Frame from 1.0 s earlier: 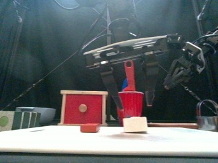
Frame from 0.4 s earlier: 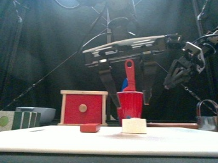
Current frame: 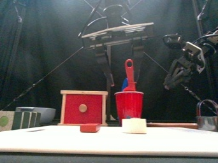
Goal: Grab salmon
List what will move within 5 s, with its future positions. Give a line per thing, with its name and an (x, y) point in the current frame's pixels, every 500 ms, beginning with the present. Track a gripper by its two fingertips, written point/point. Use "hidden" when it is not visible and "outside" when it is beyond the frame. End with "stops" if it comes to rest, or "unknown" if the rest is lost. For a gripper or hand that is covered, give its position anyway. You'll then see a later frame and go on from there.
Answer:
robot's left gripper: (111, 80)/(136, 76) (98, 50)/(118, 45) (82, 53)/(93, 40) (70, 48)/(71, 33) (67, 49)/(67, 35) (69, 50)/(69, 37) (68, 66)/(79, 54) (71, 78)/(88, 68) (74, 101)/(98, 94) (75, 107)/(101, 102) (74, 117)/(102, 114)
robot's right gripper: (163, 79)/(166, 85) (163, 73)/(165, 80) (163, 47)/(162, 58) (163, 30)/(159, 43) (160, 33)/(158, 45) (157, 40)/(156, 51) (158, 41)/(157, 52) (158, 49)/(158, 59) (158, 54)/(159, 64) (159, 56)/(160, 66) (161, 58)/(161, 68)

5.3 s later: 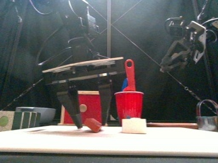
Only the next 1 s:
red toy salmon piece: (93, 125) (91, 126) (90, 128)
robot's left gripper: (79, 119)/(109, 116) (78, 122)/(109, 119) (77, 124)/(108, 122)

